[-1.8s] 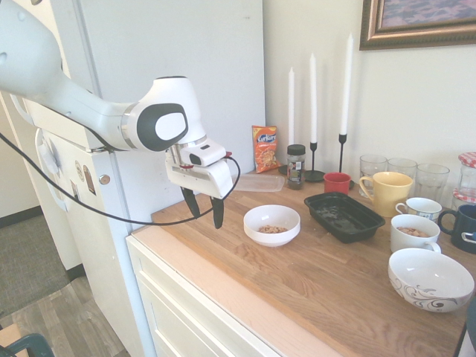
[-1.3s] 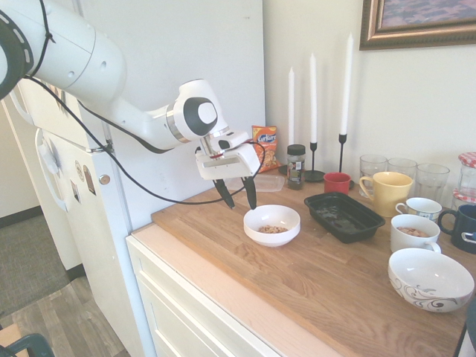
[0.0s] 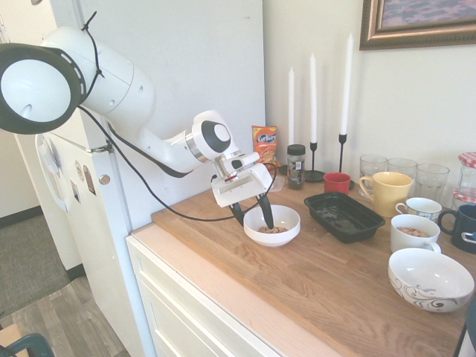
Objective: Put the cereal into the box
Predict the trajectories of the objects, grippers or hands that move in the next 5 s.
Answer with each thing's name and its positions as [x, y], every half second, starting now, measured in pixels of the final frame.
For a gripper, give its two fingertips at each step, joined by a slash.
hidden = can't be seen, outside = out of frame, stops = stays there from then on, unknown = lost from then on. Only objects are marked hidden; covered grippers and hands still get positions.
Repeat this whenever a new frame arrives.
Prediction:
small white bowl: [272, 225] [275, 227] [279, 228] [282, 228] [277, 206] [282, 171] [300, 169] [313, 167] [324, 173] [324, 186] [324, 179]
cereal pieces: [273, 231] [276, 232] [280, 233] [281, 234] [277, 211] [281, 176] [300, 175] [311, 174] [320, 180] [320, 191] [321, 186]
gripper: [272, 226]/[252, 231] [275, 226]/[256, 231] [269, 228]/[260, 230] [266, 229]/[264, 230] [262, 206]/[260, 207] [268, 172]/[266, 172] [286, 165]/[284, 165] [295, 160]/[294, 159] [310, 162]/[308, 161] [312, 174]/[311, 173] [311, 165]/[310, 164]

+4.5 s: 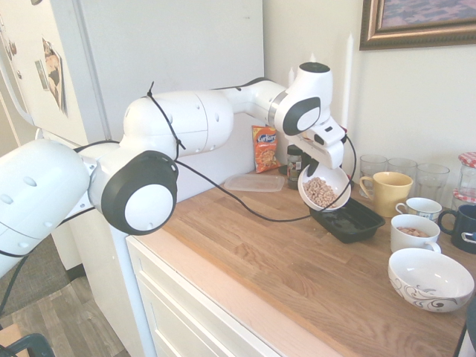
small white bowl: [324, 187] [324, 179] [325, 178] [326, 171] [327, 170] [328, 170] [329, 170] [329, 173] stops
cereal pieces: [320, 192] [321, 185] [322, 187] [324, 180] [325, 181] [329, 189] [333, 199] [335, 207] [336, 211] [338, 214] [339, 214]
gripper: [312, 174]/[310, 173] [311, 165]/[310, 164] [314, 164]/[313, 163] [316, 155]/[315, 154] [317, 152]/[316, 151] [319, 152]/[318, 150] [322, 150]/[321, 148] [324, 154]/[323, 152] [327, 158]/[326, 156] [323, 159]/[322, 157] [327, 157]/[326, 154]

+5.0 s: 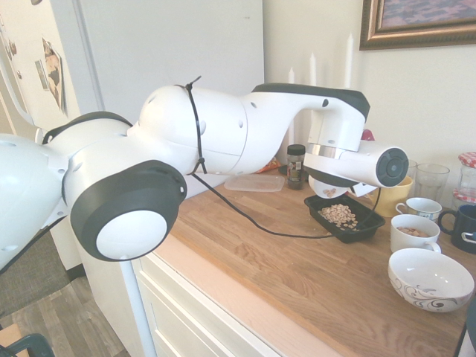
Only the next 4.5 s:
small white bowl: [330, 176] [332, 174] [334, 174] [316, 158] [298, 154] [281, 170] [267, 188] [261, 204] [259, 209] [259, 210]
gripper: [326, 157]/[325, 155] [331, 154]/[330, 152] [332, 157]/[331, 155] [312, 141]/[310, 139] [283, 145]/[281, 144] [271, 168]/[269, 168] [251, 185]/[249, 185] [245, 202]/[244, 202] [244, 209]/[242, 209] [245, 212]/[243, 213]

